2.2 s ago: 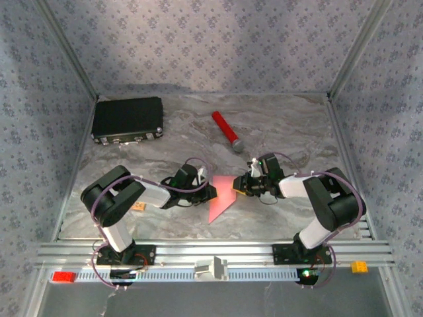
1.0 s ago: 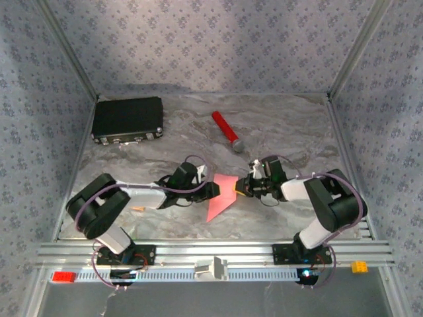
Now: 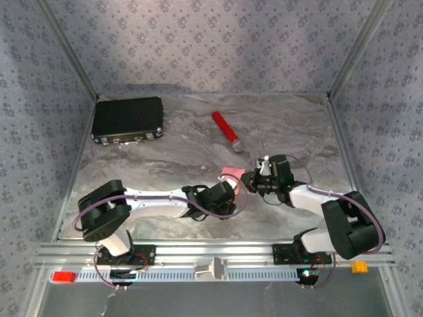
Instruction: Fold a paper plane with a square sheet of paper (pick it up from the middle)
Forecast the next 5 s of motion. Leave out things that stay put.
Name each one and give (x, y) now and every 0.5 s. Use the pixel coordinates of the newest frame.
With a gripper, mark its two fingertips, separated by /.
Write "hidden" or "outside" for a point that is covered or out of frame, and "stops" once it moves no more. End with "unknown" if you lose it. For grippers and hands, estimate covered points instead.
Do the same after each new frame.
pink folded paper: (229, 186) (228, 186) (229, 187) (228, 187) (228, 187) (229, 188) (230, 191) (232, 193) (236, 192) (240, 191) (242, 192)
robot's left gripper: (219, 200)/(230, 207) (216, 201)/(225, 207) (216, 201)/(224, 207) (216, 200)/(222, 204) (217, 200)/(220, 202) (220, 202)/(220, 202) (223, 204)/(223, 204) (226, 206)/(226, 206) (229, 207)/(229, 207) (234, 208)/(234, 208) (237, 208)/(237, 208)
robot's right gripper: (238, 181)/(238, 181) (238, 181)/(238, 181) (238, 181)/(238, 181) (238, 181)/(238, 181) (238, 180)/(238, 181) (242, 177)/(246, 181) (248, 177)/(253, 182) (248, 182)/(253, 186) (244, 187)/(249, 190) (246, 190)/(248, 192) (248, 185)/(254, 189)

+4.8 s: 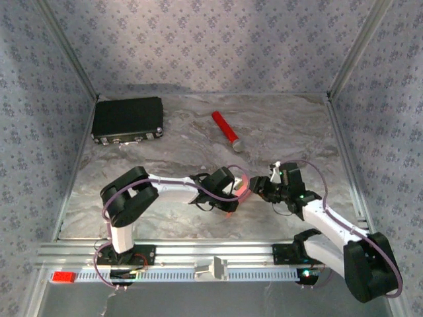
robot's right gripper: (247, 185)/(252, 189) (251, 189)/(255, 192) (250, 193)/(252, 195) (245, 192)/(246, 192) (245, 187)/(246, 188) stops

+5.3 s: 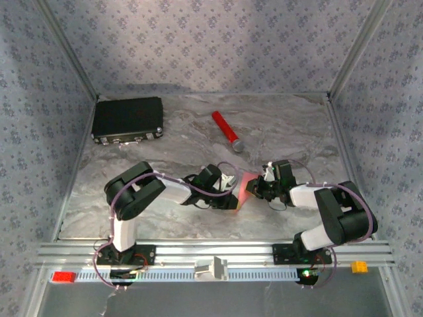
pink folded paper: (246, 188) (246, 188) (245, 189) (245, 189) (245, 189) (245, 189) (245, 189) (245, 189) (245, 190) (243, 194) (241, 197)
robot's left gripper: (238, 208)/(239, 208) (238, 209)/(238, 209) (235, 213)/(236, 213) (235, 214)/(235, 214) (234, 215)/(234, 215) (231, 218)/(234, 218) (235, 203)/(236, 203) (247, 201)/(247, 201) (246, 204)/(246, 204) (243, 210)/(244, 210) (241, 213)/(241, 213)

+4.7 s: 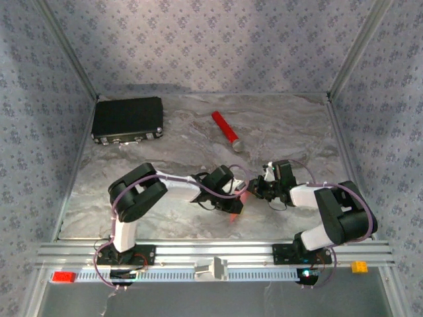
robot's left gripper: (241, 213)/(242, 213) (241, 213)/(242, 213) (241, 213)/(241, 213) (241, 213)/(241, 213) (236, 216)/(236, 216) (229, 220)/(229, 220) (238, 214)/(238, 214) (232, 220)/(233, 220) (227, 224)/(228, 224) (224, 226)/(225, 226) (229, 207)/(230, 207)
robot's right gripper: (246, 188)/(247, 189) (249, 183)/(250, 184) (240, 194)/(241, 195) (240, 194)/(240, 195) (240, 194)/(240, 194) (239, 194)/(239, 194) stops

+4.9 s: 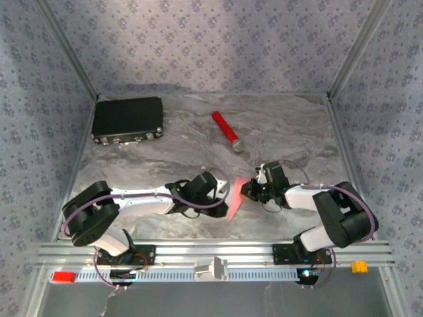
robot's left gripper: (226, 212)/(227, 212) (236, 203)/(237, 203) stops
robot's right gripper: (241, 192)/(241, 192) (241, 191)/(242, 191) (241, 191)/(242, 191) (242, 191)/(243, 191) (245, 186)/(246, 187) (248, 184)/(249, 185) (253, 177)/(253, 177) (256, 168)/(257, 169) (247, 185)/(248, 186) (258, 174)/(259, 175) (245, 188)/(246, 189)

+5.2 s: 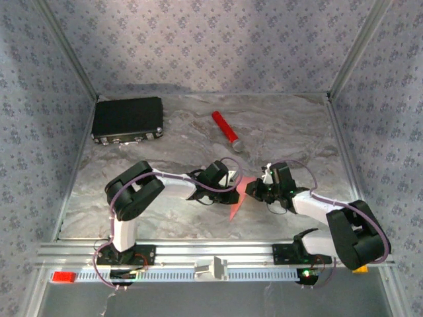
pink folded paper: (241, 193) (241, 194) (241, 194) (239, 194) (238, 193) (236, 193) (236, 193) (236, 193) (237, 192) (236, 191) (211, 179)
robot's left gripper: (238, 201)/(238, 201) (238, 201)/(238, 201) (238, 201)/(238, 201) (238, 201)/(238, 201) (234, 200)/(235, 200) (225, 192)/(229, 191) (225, 200)/(229, 200) (226, 202)/(229, 202) (228, 203)/(231, 203) (232, 204)/(233, 203) (209, 185)/(209, 185)
robot's right gripper: (245, 190)/(245, 191) (243, 200)/(243, 200) (241, 201)/(241, 201) (245, 197)/(245, 197) (245, 189)/(246, 189) (245, 186)/(247, 187) (242, 197)/(244, 199) (238, 202)/(240, 203) (238, 205)/(239, 206) (238, 204)/(240, 205) (243, 193)/(245, 194)

